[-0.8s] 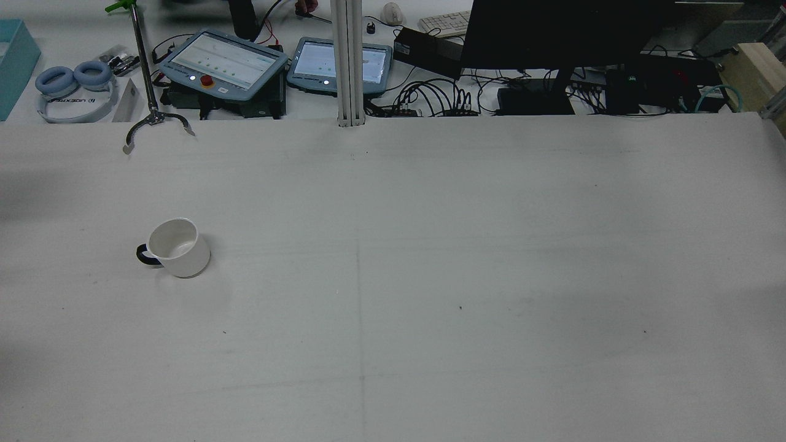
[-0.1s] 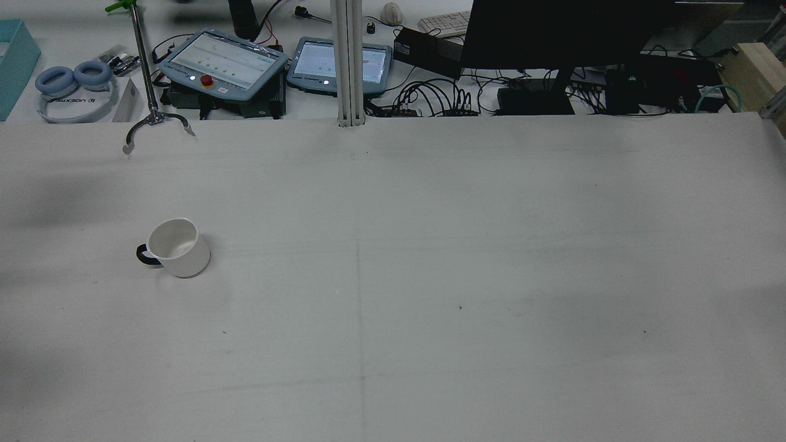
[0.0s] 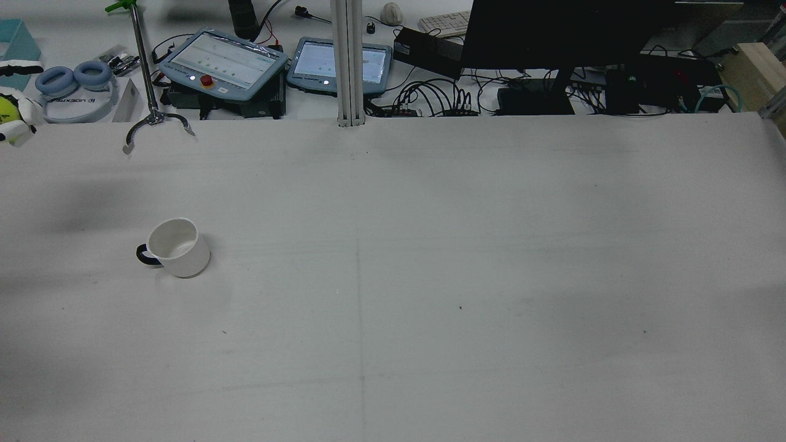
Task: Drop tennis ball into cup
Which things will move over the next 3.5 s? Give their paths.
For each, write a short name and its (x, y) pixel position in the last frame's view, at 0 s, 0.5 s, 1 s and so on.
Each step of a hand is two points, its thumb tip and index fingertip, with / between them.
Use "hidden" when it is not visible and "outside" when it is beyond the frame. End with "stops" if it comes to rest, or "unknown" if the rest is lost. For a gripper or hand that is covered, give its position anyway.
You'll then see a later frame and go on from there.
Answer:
yellow tennis ball: (0, 113) (129, 172) (177, 210) (166, 205) (157, 206) (173, 234) (179, 243) (179, 243)
five-fingered robot hand: (29, 126)/(41, 120) (157, 188)/(162, 182) (201, 230)/(203, 219) (192, 222)/(193, 212) (180, 220)/(183, 213) (177, 221)/(205, 184) outside outside

